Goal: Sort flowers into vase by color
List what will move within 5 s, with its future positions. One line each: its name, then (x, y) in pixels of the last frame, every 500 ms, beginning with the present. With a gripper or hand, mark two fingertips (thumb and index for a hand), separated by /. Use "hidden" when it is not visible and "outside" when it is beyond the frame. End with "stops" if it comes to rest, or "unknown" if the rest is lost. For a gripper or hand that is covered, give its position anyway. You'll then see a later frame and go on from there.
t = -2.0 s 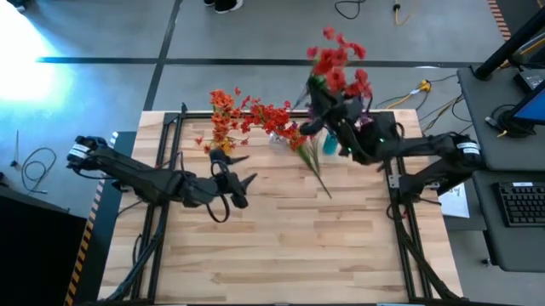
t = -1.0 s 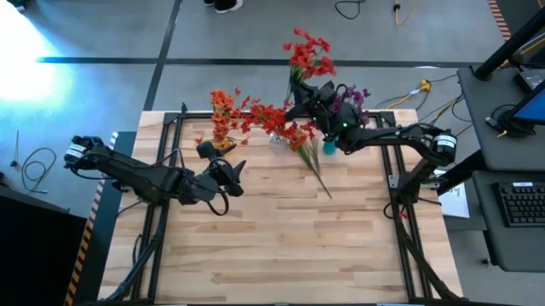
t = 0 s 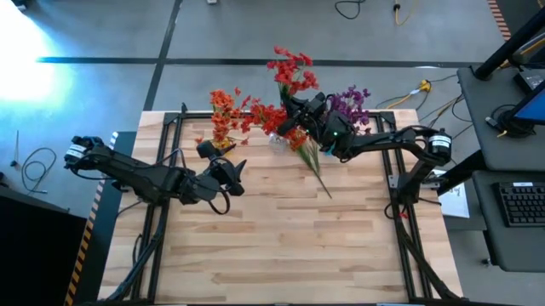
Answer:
red flower bunch: (290, 80) (290, 80) (290, 78) (290, 80) (287, 83) (286, 88) (283, 97) (281, 105) (280, 110) stops
robot's left gripper: (236, 145)/(245, 159) (236, 145)/(245, 159) (236, 145)/(245, 159) (236, 145)/(245, 159) (236, 145)/(245, 159) (236, 145)/(245, 159) (236, 145)/(245, 159) (236, 145)/(245, 159) (236, 144)/(245, 158) (236, 147)/(246, 160) (251, 176)/(254, 193)
robot's right gripper: (283, 95)/(283, 95) (283, 95)/(283, 95) (284, 94)/(284, 94) (283, 94)/(283, 94) (281, 96)/(281, 96) (278, 101)/(282, 98) (275, 106)/(283, 100) (276, 110)/(286, 101) (284, 112)/(297, 101) (290, 127)/(300, 110) (294, 182)/(299, 165)

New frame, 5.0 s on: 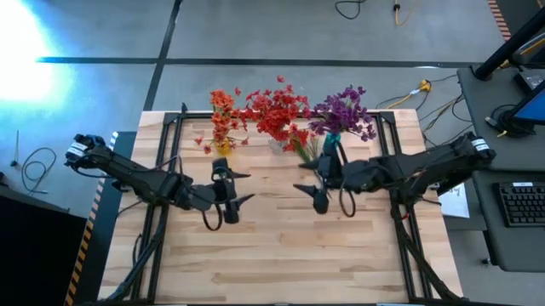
orange flower bunch: (305, 152) (305, 152) (305, 152) (305, 152) (304, 155) (298, 183) (296, 190) (294, 188) (292, 189) (290, 195) (294, 196)
hand on the left: outside outside outside outside outside outside (190, 3)/(187, 6) (216, 3)/(213, 4) outside (352, 9)/(344, 14) outside
robot's left gripper: (251, 176)/(254, 193) (242, 197)/(244, 213) (237, 214)/(240, 230) (239, 220)/(243, 235) (240, 220)/(243, 235) (239, 220)/(243, 235) (240, 220)/(243, 235) (247, 222)/(248, 238) (254, 219)/(253, 235) (252, 210)/(252, 226) (258, 209)/(259, 226)
robot's right gripper: (294, 182)/(299, 165) (310, 191)/(318, 180) (310, 183)/(321, 175) (313, 175)/(323, 169) (315, 180)/(318, 177) (317, 204)/(319, 203) (311, 208)/(317, 199) (301, 207)/(308, 197) (304, 203)/(305, 201) (305, 210)/(306, 210) (314, 213)/(314, 213)

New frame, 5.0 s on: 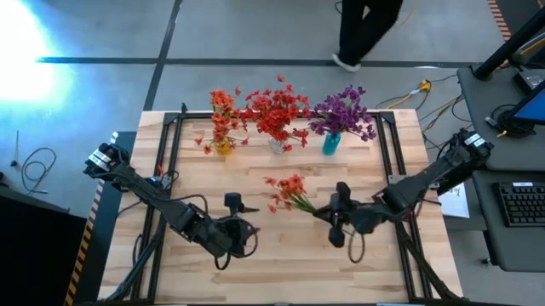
orange flower bunch: (294, 196) (286, 209) (274, 216) (267, 212) (263, 214) (255, 206) (214, 164) (153, 105) (156, 96) (175, 99) (191, 103)
robot's left gripper: (258, 209)/(259, 226) (266, 217)/(267, 236) (266, 212)/(268, 232) (276, 211)/(277, 232) (283, 213)/(284, 223) (281, 210)/(281, 211) (242, 165)/(242, 165) (174, 100)/(175, 100) (188, 93)/(188, 93) (200, 98)/(200, 98) (205, 109)/(205, 109)
robot's right gripper: (314, 213)/(314, 213) (297, 220)/(297, 219) (278, 222)/(278, 221) (277, 219)/(277, 218) (276, 217)/(276, 217) (275, 218)/(276, 210) (279, 209)/(282, 195) (277, 204)/(280, 191) stops

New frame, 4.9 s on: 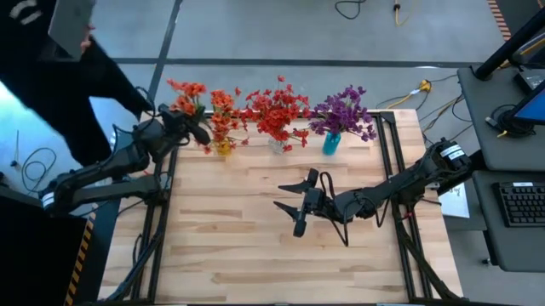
orange flower bunch: (191, 102) (190, 105) (197, 105) (199, 105) (200, 106) (202, 111) (204, 116) (200, 119) (195, 122) stops
large black panel: (37, 251) (37, 251) (37, 251) (37, 239) (38, 233) stops
gray laptop: (68, 28) (29, 41) (23, 44) (44, 30) (46, 26) (33, 28) (26, 30) (22, 32) (17, 33) (20, 27) (37, 17)
hand on the right: (93, 28)/(89, 43) (57, 35)/(57, 54) (49, 37)/(51, 58) (70, 16)/(72, 34) (70, 6)/(72, 24) (55, 5)/(59, 24) (49, 9)/(53, 28) (47, 15)/(49, 34) (41, 20)/(42, 39) (43, 7)/(46, 25) (59, 0)/(62, 7)
robot's left gripper: (204, 106)/(204, 106) (203, 108)/(203, 108) (207, 110)/(207, 110) (210, 111)/(210, 111) (209, 111)/(210, 112) (208, 112)/(213, 115) (207, 112)/(217, 119) (200, 114)/(214, 123) (189, 114)/(204, 122) (181, 101)/(197, 111) (187, 118)/(195, 130)

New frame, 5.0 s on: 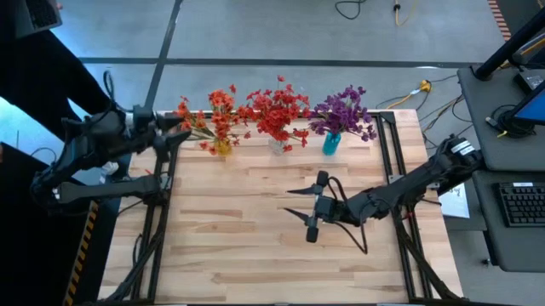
large black panel: (40, 230) (40, 232) (40, 232) (40, 230) (39, 228) (39, 224) (35, 223) hidden hidden (10, 102) (3, 128)
gray laptop: (37, 17) (30, 21) (22, 28) (20, 31) (23, 32) (28, 31) (50, 23) (68, 12) (66, 9) (73, 8) (75, 8)
hand on the right: (59, 0)/(62, 7) (55, 4)/(55, 18) (47, 12)/(48, 30) (45, 16)/(47, 35) (48, 16)/(51, 34) (53, 14)/(56, 33) (82, 10)/(79, 26) (102, 2)/(95, 13) (102, 1)/(98, 10) (104, 0)/(102, 5) (106, 0)/(106, 5)
robot's left gripper: (187, 118)/(195, 130) (208, 141)/(204, 160) (211, 196)/(202, 220) (203, 223)/(191, 246) (206, 230)/(193, 250) (203, 219)/(191, 240) (206, 213)/(198, 231) (208, 201)/(204, 215) (207, 204)/(207, 204) (203, 200)/(203, 200) (207, 195)/(207, 195)
robot's right gripper: (284, 206)/(287, 191) (310, 196)/(312, 181) (328, 194)/(328, 180) (347, 190)/(346, 176) (348, 189)/(346, 176) (347, 188)/(346, 175) (352, 186)/(351, 173) (362, 180)/(361, 168) (358, 177)/(359, 165) (356, 180)/(356, 168) (353, 178)/(354, 167)

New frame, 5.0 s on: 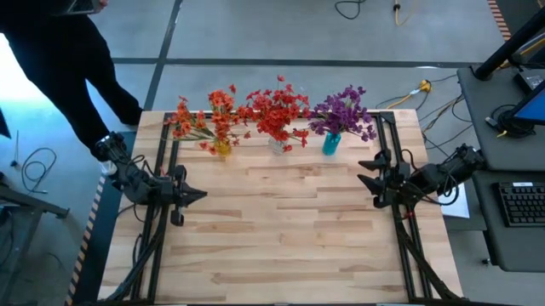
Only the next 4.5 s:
large black panel: (3, 128) (36, 139) (49, 170) (51, 204) (89, 204) (111, 217) stops
gray laptop: (75, 8) (83, 9) (83, 16) (70, 23) (89, 23) (115, 20) (113, 23) (92, 27) (81, 20) (70, 13)
hand on the left: outside outside outside (3, 152)/(1, 156) (72, 161)/(64, 165) (127, 140)/(122, 146) (112, 137)/(108, 143) (58, 116)/(57, 124) (50, 85)/(46, 91) (42, 55)/(35, 58)
hand on the right: (106, 0)/(106, 5) (109, 0)/(110, 4) (106, 1)/(106, 14) (97, 3)/(96, 23) (112, 2)/(113, 20) outside (138, 7)/(135, 25) (117, 21)/(109, 38) (100, 21)/(81, 36) (82, 21)/(53, 34)

